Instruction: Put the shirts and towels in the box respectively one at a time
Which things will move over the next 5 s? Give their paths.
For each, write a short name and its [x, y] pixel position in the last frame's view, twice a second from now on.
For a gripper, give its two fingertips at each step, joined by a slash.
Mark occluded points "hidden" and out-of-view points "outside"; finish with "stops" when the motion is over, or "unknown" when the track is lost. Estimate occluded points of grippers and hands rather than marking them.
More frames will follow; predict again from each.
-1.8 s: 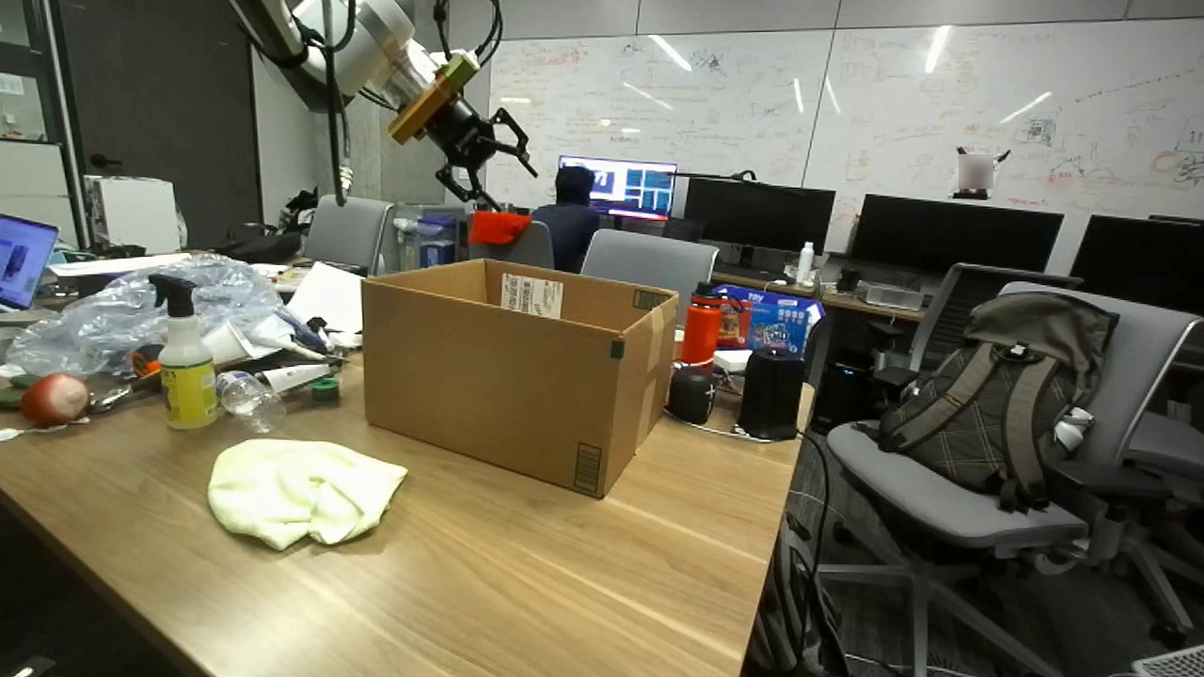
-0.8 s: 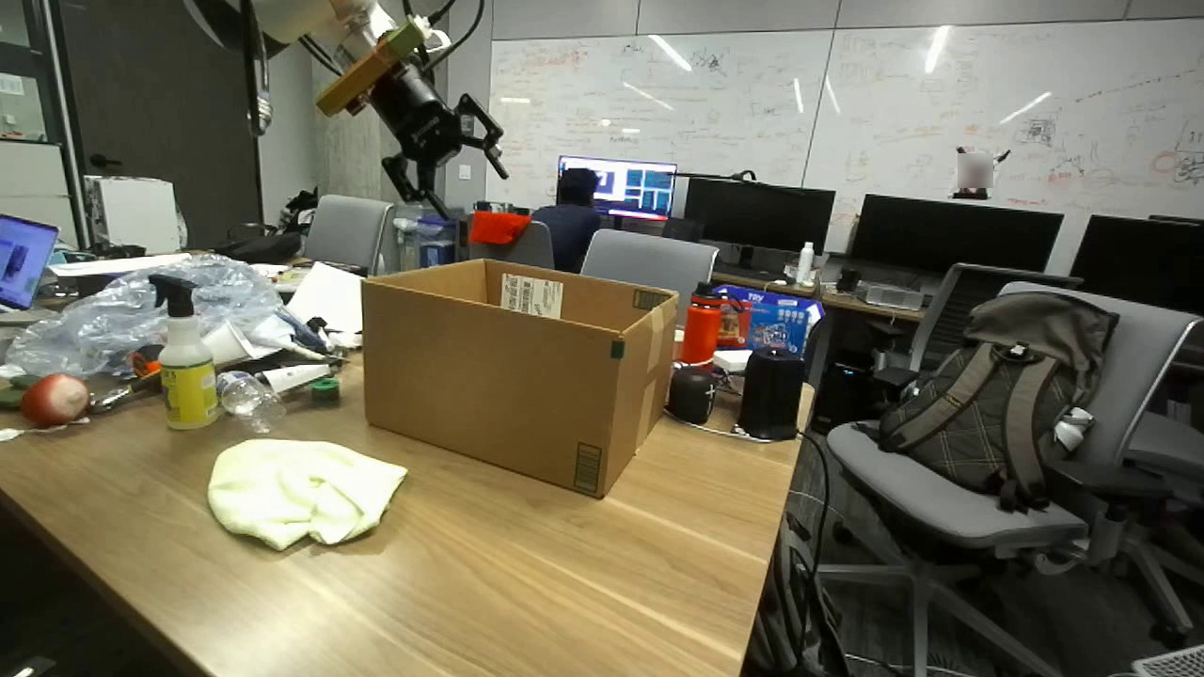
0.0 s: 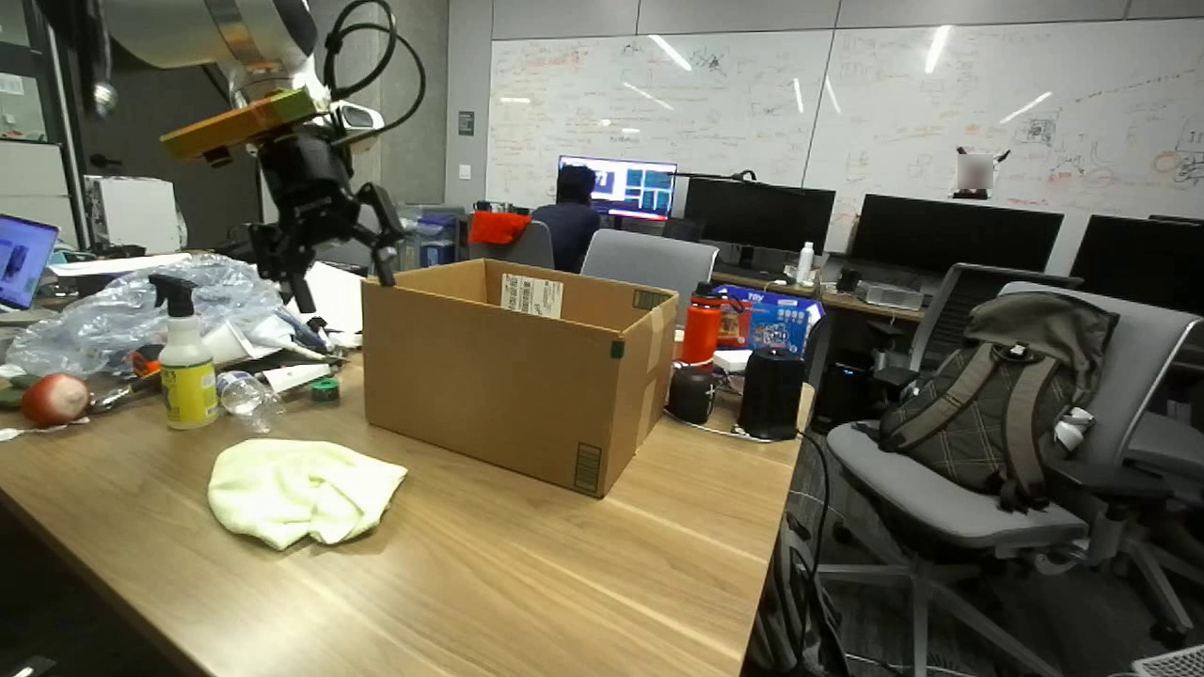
pale yellow towel: [305, 491] [305, 491] [305, 491] [305, 491] [305, 491] [305, 491] [305, 491] [305, 491] [307, 493] [326, 490] [345, 486]
gripper: [387, 287]/[313, 313] [292, 356]/[204, 366] [252, 391]/[158, 397] [275, 425]/[187, 434] [328, 433]/[250, 446] [335, 444]/[261, 456] [336, 471]/[261, 484] [332, 482]/[258, 495] [340, 490]/[268, 502] [361, 495]/[314, 502] [366, 496]/[360, 497]

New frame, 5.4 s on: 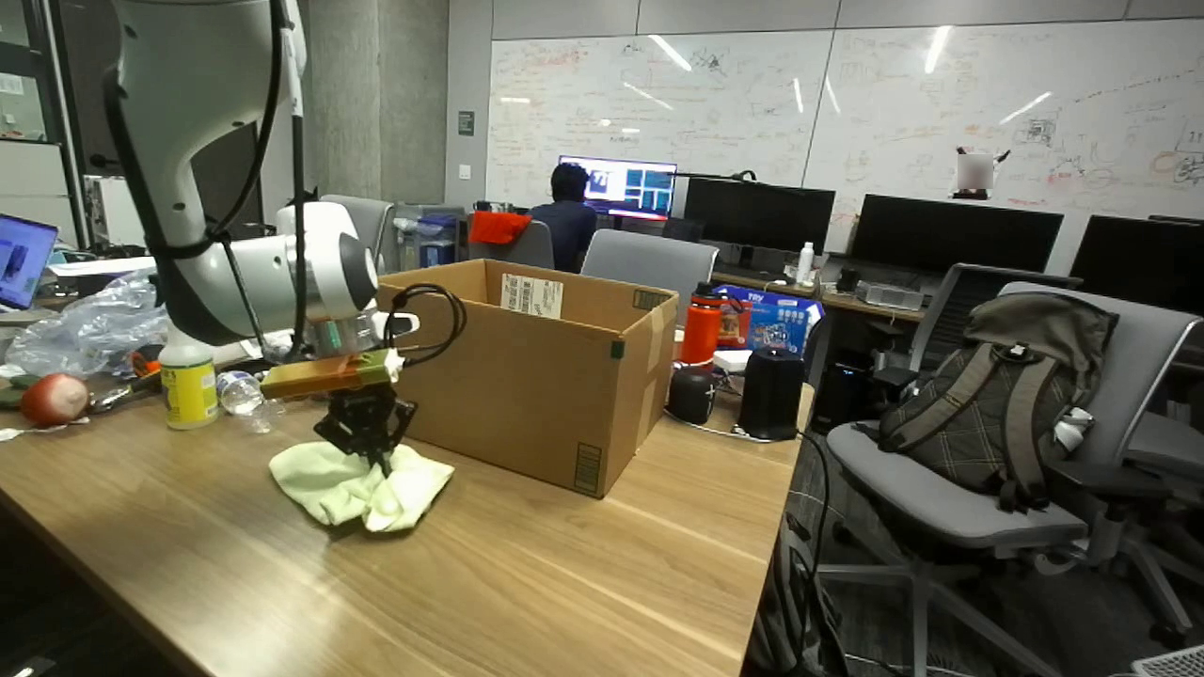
pale yellow towel: [361, 483] [410, 405] [433, 314] [453, 240] [470, 232] [487, 225] [497, 236] [507, 272] hidden hidden hidden
gripper: [385, 475]/[381, 476] [413, 382]/[409, 384] [427, 271]/[423, 273] [454, 198]/[451, 201] [491, 167]/[488, 170] [497, 177]/[494, 180] [502, 203]/[499, 205] [510, 230]/[507, 232] [516, 230]/[488, 249] [511, 209]/[462, 236] [474, 181]/[415, 204]

